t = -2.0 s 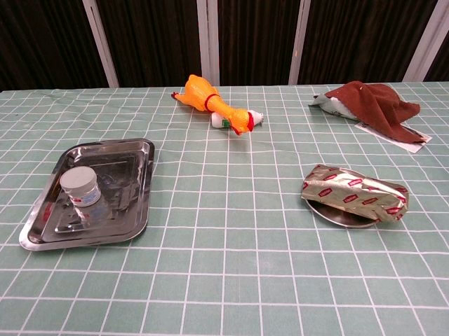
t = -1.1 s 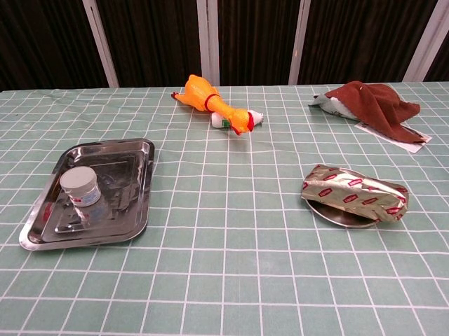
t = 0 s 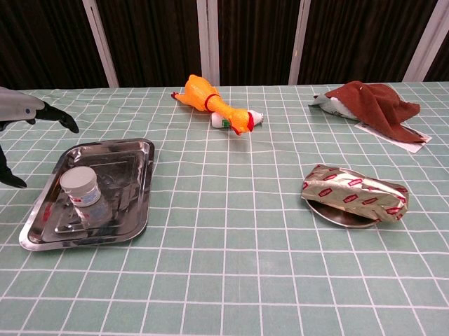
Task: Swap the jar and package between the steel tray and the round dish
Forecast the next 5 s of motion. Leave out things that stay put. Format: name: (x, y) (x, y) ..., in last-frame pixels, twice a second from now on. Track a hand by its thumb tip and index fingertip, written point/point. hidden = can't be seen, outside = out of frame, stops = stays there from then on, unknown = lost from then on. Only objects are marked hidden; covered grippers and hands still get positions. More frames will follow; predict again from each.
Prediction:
small white jar: (81, 186) (81, 186) (81, 186) (76, 194) (75, 191) (105, 156) (192, 145) (231, 165) stops
left robot hand: (25, 186)/(77, 132) (51, 200)/(94, 150) (63, 207)/(101, 163) (67, 210)/(102, 173) (69, 204)/(96, 175) (100, 167)/(120, 141) (189, 156)/(203, 129) (229, 176)/(241, 149) (223, 158)/(239, 122) (167, 110)/(189, 62) (101, 93)/(128, 41)

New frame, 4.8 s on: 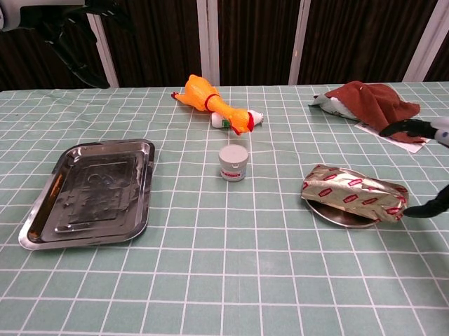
gold foil package with red logos: (355, 194) (355, 194) (355, 194) (353, 192) (333, 186) (277, 192) (231, 203) (230, 212) (232, 221) stops
left robot hand: (108, 86)/(135, 34) (90, 102)/(117, 52) (87, 99)/(118, 51) (63, 93)/(94, 39) outside outside outside outside (24, 160)/(74, 105) (75, 182)/(124, 127) (153, 213)/(196, 157)
right robot hand: (405, 212)/(380, 134) (346, 199)/(333, 141) (354, 205)/(342, 157) (353, 202)/(350, 169) (332, 193)/(335, 167) (277, 201)/(280, 173) (234, 212)/(234, 183) (246, 216)/(235, 174) (306, 204)/(282, 136) (376, 172)/(353, 101) (396, 164)/(376, 92)

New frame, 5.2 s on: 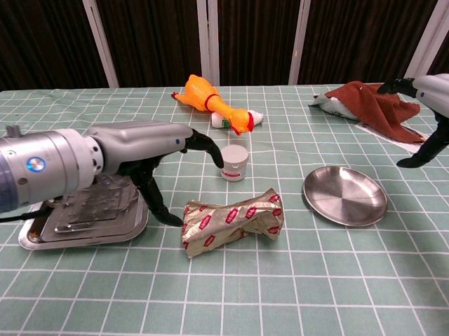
gold foil package with red logos: (232, 222) (232, 222) (236, 212) (199, 150) (76, 101) (37, 131) (55, 180) (61, 183) stops
left robot hand: (182, 224)/(222, 167) (216, 242)/(250, 184) (227, 220)/(246, 189) (192, 154)/(211, 122) (67, 104)/(86, 71) (27, 129)/(44, 101) (43, 175)/(65, 150) (51, 170)/(79, 127) (29, 97)/(51, 35) outside outside
right robot hand: (398, 164)/(378, 92) (410, 157)/(391, 83) (417, 155)/(402, 81) (411, 151)/(396, 80) (409, 156)/(397, 83) (402, 160)/(389, 88) (386, 165)/(370, 93) (389, 166)/(372, 95) (357, 178)/(334, 107) (284, 202)/(261, 136) (247, 191)/(232, 138)

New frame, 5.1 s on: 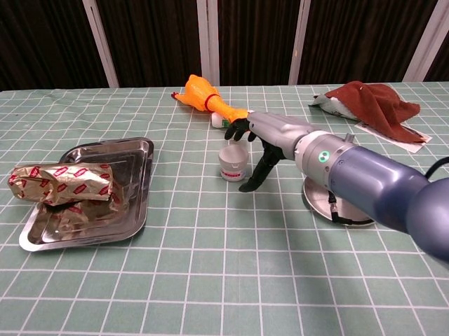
small white jar: (234, 163) (234, 163) (234, 163) (234, 159) (235, 153) (272, 127) (346, 135) (359, 160) (356, 180) (347, 181) (358, 183)
right robot hand: (240, 189)/(226, 138) (233, 181)/(223, 141) (229, 176)/(224, 144) (228, 170)/(226, 141) (228, 165)/(226, 135) (266, 137)/(263, 106) (341, 147)/(336, 114) (355, 172)/(349, 139) (353, 192)/(346, 160) (358, 201)/(340, 157) (408, 172)/(385, 115)

